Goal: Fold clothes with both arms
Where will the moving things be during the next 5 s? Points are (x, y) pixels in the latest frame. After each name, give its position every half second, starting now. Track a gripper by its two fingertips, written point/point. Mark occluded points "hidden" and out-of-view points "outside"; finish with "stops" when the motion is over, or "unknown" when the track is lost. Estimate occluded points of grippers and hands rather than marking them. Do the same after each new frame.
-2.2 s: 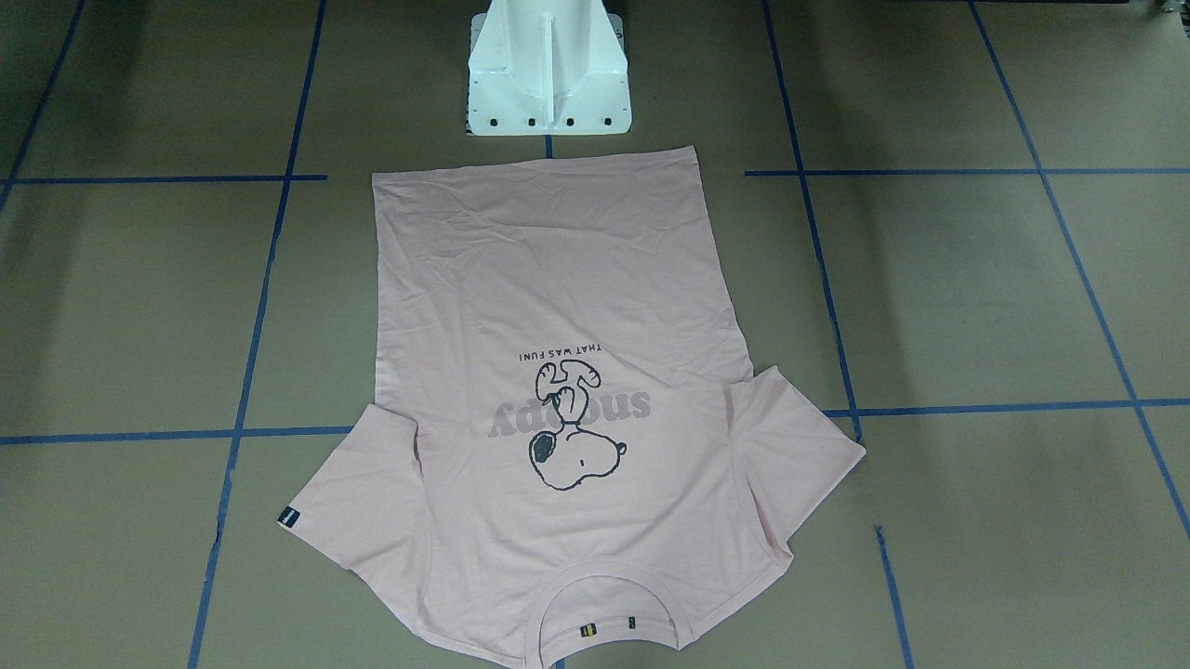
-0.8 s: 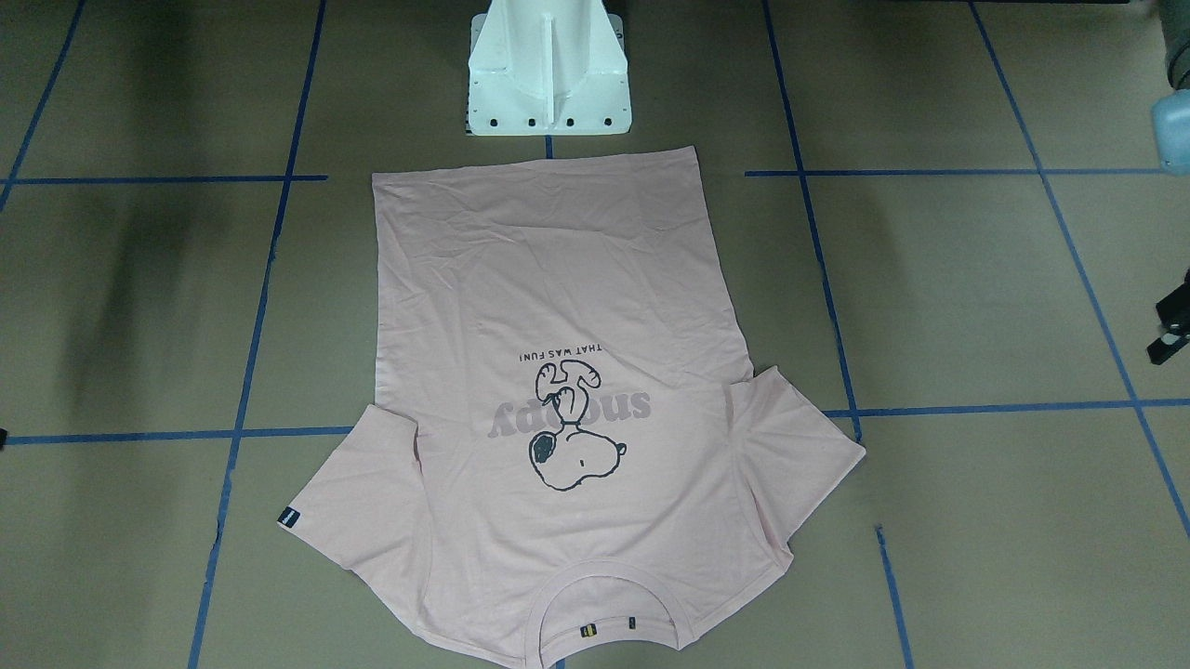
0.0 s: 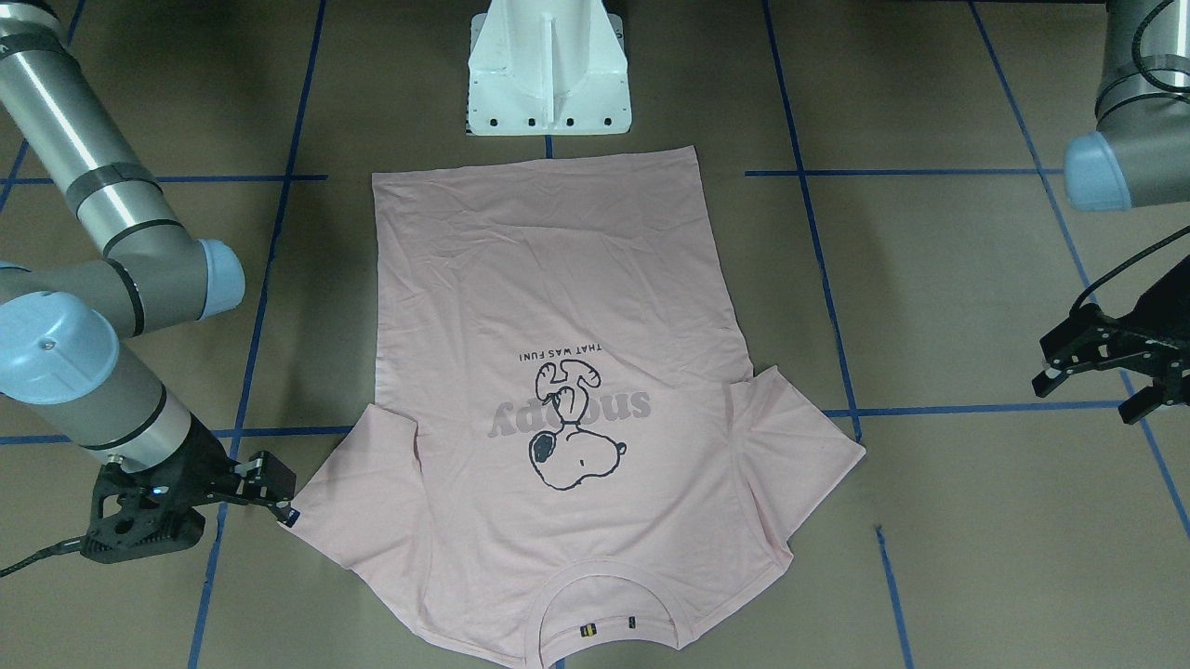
robot's right gripper: (289, 521)/(209, 537) (320, 520)/(249, 534) (325, 520)/(264, 532) (311, 526)/(291, 530) (325, 527)/(323, 528) (421, 507)/(419, 507) (510, 507)/(508, 508) (536, 504)/(492, 515) (507, 478)/(434, 496) (454, 459)/(387, 469) (441, 461)/(393, 466)

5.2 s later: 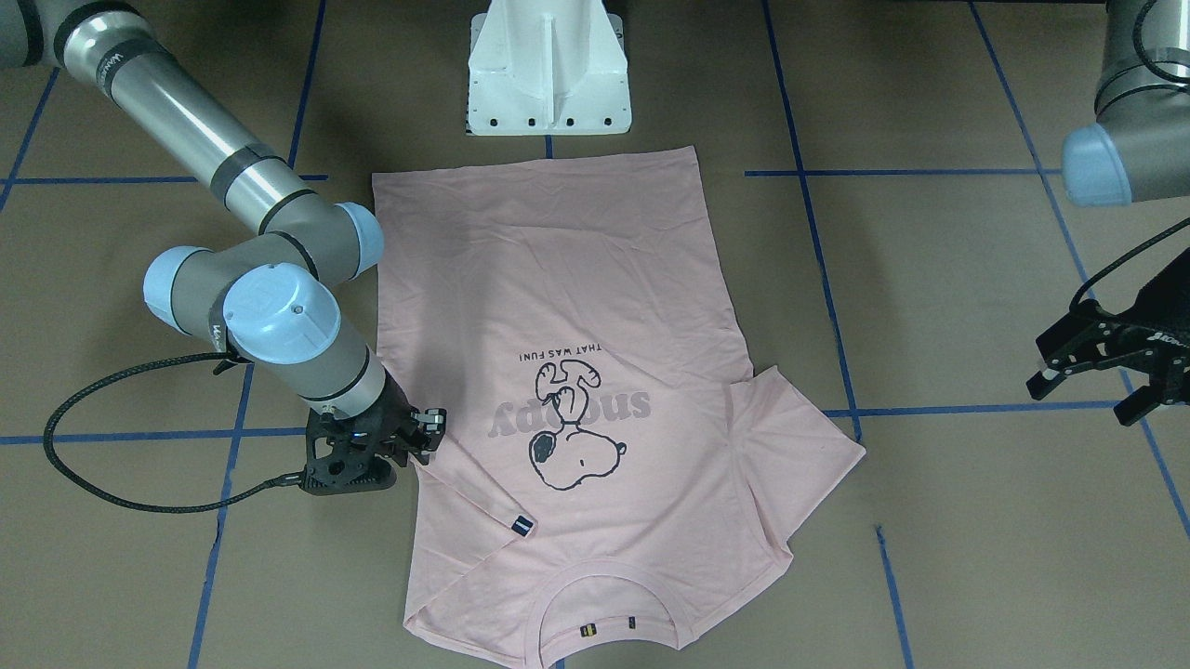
robot's left gripper: (1117, 419)/(1035, 395) (1117, 419)/(1034, 395) (1117, 419)/(1034, 394) (1117, 419)/(1035, 395) (1117, 419)/(1035, 394) (1117, 419)/(1035, 395) (1117, 419)/(1035, 395) (1114, 419)/(1033, 398) (1024, 432)/(949, 423) (930, 461)/(861, 460) (896, 462)/(834, 459)
robot's right gripper: (433, 462)/(405, 466) (429, 462)/(418, 464) (436, 461)/(407, 465) (441, 462)/(394, 467) (426, 465)/(422, 466) (448, 449)/(446, 450) (485, 412)/(483, 413) (515, 399)/(472, 411) (503, 401)/(430, 411) (411, 403)/(327, 409) (360, 407)/(274, 413)

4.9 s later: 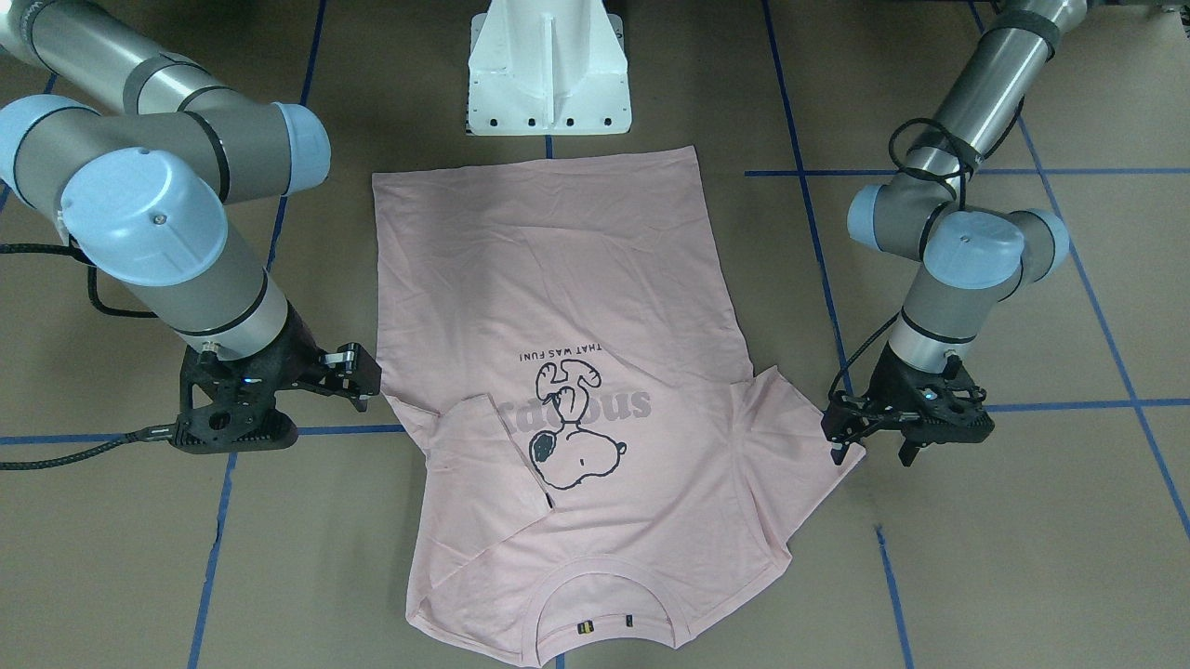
robot's left gripper: (903, 464)/(839, 462) (881, 456)/(823, 453) (868, 456)/(825, 454) (847, 456)/(845, 456) (791, 452)/(790, 452) (693, 467)/(692, 468) (674, 473)/(673, 473) (666, 469)/(651, 470) (660, 417)/(593, 418) (693, 303)/(628, 303) (729, 251)/(665, 250)
robot's right gripper: (364, 407)/(278, 413) (357, 408)/(271, 413) (357, 409)/(271, 414) (360, 409)/(274, 415) (360, 409)/(274, 415) (357, 409)/(271, 416) (353, 411)/(268, 417) (351, 410)/(267, 415) (355, 389)/(275, 393) (354, 292)/(288, 293) (392, 211)/(333, 209)

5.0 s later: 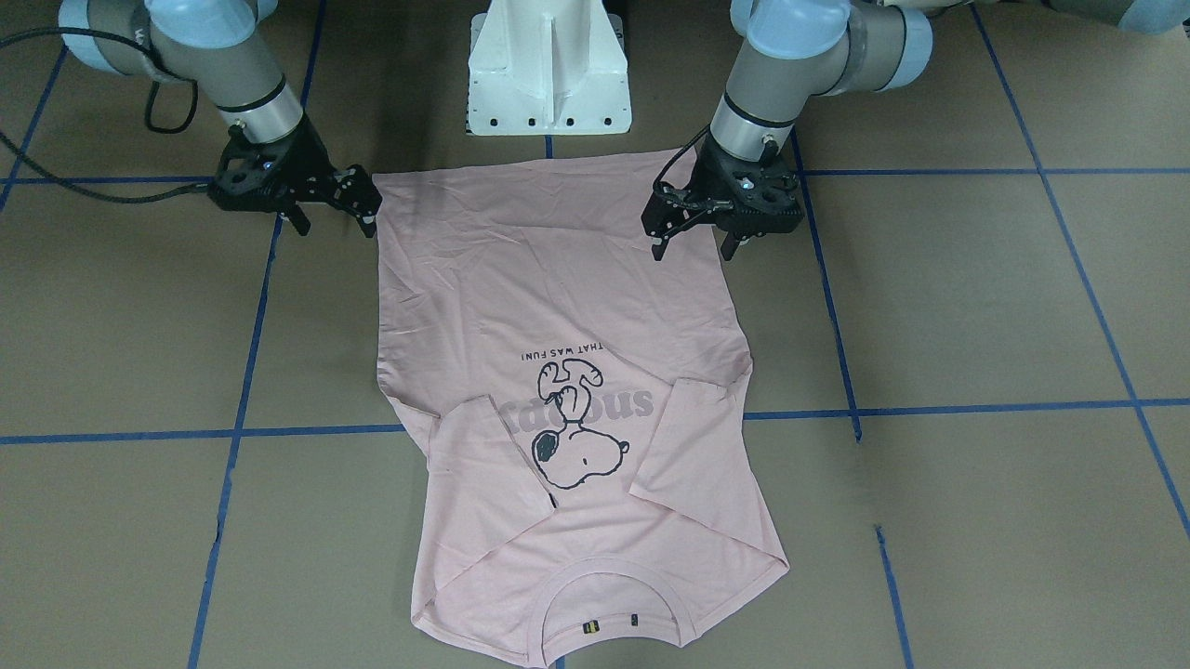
robot's left gripper: (729, 250)/(666, 249) (728, 245)/(665, 245) (726, 246)/(664, 245) (726, 247)/(664, 246) (725, 247)/(662, 246) (723, 246)/(661, 245) (689, 208)/(633, 213) (681, 128)/(633, 145) (692, 133)/(646, 153) (696, 137)/(652, 157) (697, 142)/(657, 162)
robot's right gripper: (393, 209)/(334, 208) (406, 184)/(349, 184) (405, 184)/(348, 182) (404, 185)/(349, 183) (390, 189)/(367, 188) (382, 184)/(382, 184) (387, 177)/(386, 177) stops

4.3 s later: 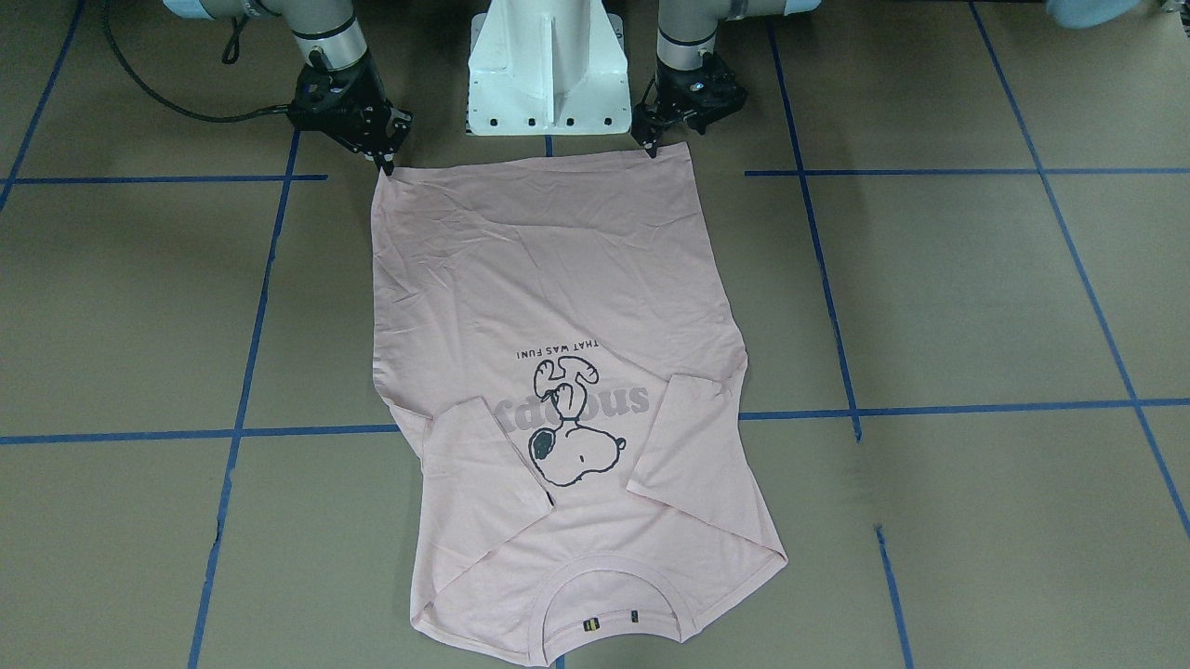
pink Snoopy T-shirt: (569, 405) (569, 404) (569, 402) (569, 399) (568, 390) (567, 381) (561, 332) (553, 276) (554, 320) (557, 350) (562, 368)
robot's left gripper: (696, 136)/(651, 157) (697, 141)/(656, 160) (694, 146)/(660, 162) (679, 156)/(674, 158) (675, 155)/(674, 155) (663, 126)/(662, 127) (670, 48)/(668, 48) (679, 34)/(677, 34) (712, 138)/(710, 138) (735, 248)/(733, 248) (766, 359)/(764, 359)
robot's right gripper: (389, 176)/(388, 176) (389, 177)/(388, 177) (389, 176)/(388, 177) (388, 177)/(387, 177) (387, 177)/(386, 177) (387, 140)/(385, 140) (373, 48)/(372, 48) (391, 51)/(389, 51) (399, 170)/(398, 170) (385, 291)/(384, 292) (385, 375)/(383, 375)

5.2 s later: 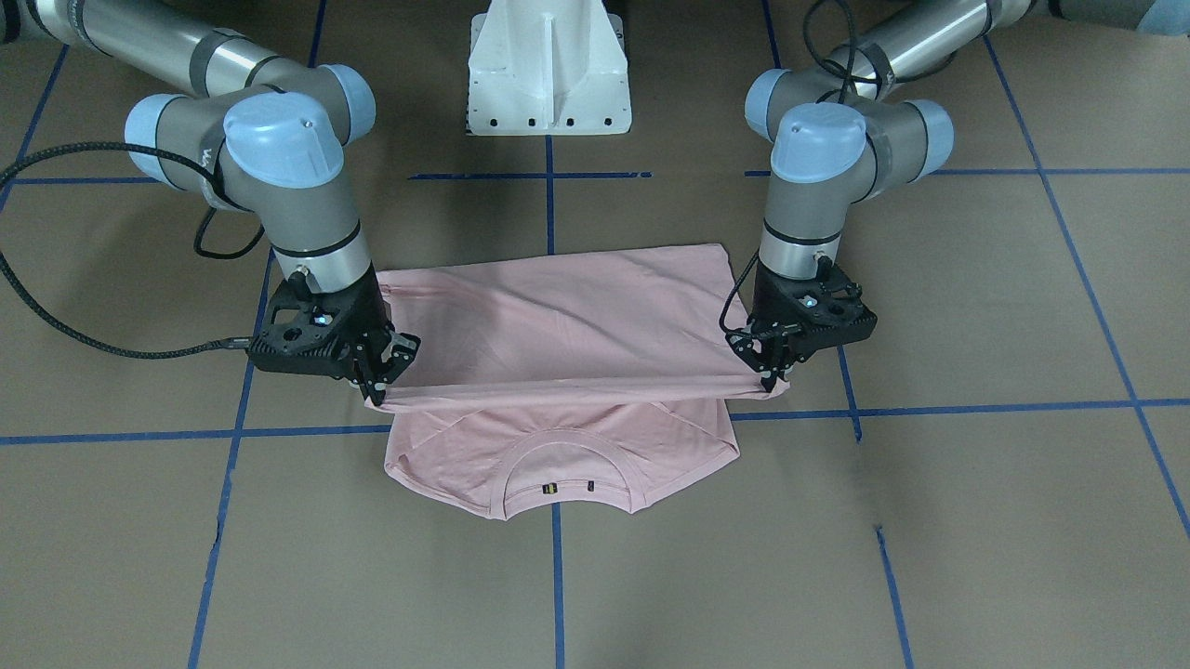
robot's left gripper: (771, 383)/(769, 383) (772, 409)/(770, 410) (770, 414)/(768, 414) (768, 416)/(759, 418) (785, 407)/(725, 420) (758, 379)/(692, 387) (752, 370)/(685, 376) stops
robot's right gripper: (380, 400)/(379, 399) (382, 469)/(380, 468) (389, 486)/(387, 486) (398, 486)/(388, 485) (430, 463)/(363, 460) (415, 349)/(349, 344) (422, 291)/(361, 284) (419, 292)/(359, 284) (414, 293)/(368, 287) (403, 291)/(384, 289) (393, 283)/(392, 282)

